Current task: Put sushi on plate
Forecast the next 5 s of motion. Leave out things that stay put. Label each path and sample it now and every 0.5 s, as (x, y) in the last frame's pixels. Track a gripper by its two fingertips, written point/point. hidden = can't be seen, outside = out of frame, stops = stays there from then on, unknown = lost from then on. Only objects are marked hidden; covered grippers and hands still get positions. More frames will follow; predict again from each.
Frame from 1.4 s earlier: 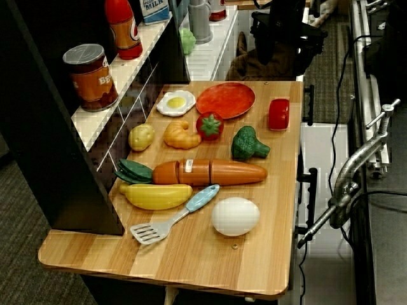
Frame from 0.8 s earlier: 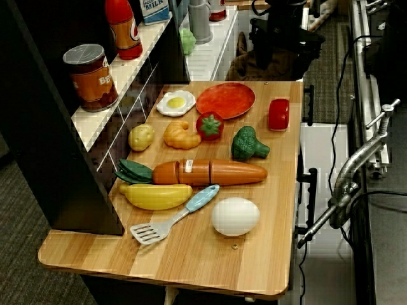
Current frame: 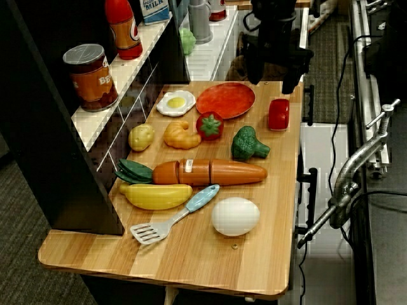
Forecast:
red sushi piece: (279, 115) (279, 115) (279, 115) (279, 115) (279, 115) (279, 115) (279, 115) (278, 114) (277, 110) (276, 107) (271, 101)
black robot gripper: (254, 83)/(286, 93) (253, 89)/(285, 99) (254, 94)/(286, 104) (259, 97)/(291, 107) (263, 101)/(296, 110) (266, 104)/(300, 114) (263, 108)/(298, 117) (261, 110)/(295, 118) (261, 110)/(293, 117) (261, 110)/(291, 115) (256, 106)/(284, 110)

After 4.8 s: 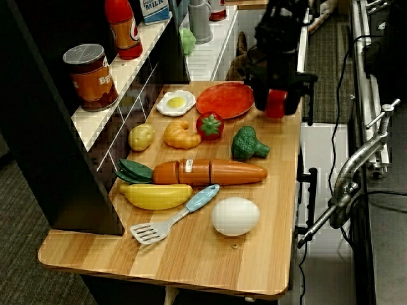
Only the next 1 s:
red sushi piece: (275, 104) (263, 95) (251, 87)
black robot gripper: (261, 109)/(289, 114) (249, 101)/(276, 105) (237, 92)/(263, 96)

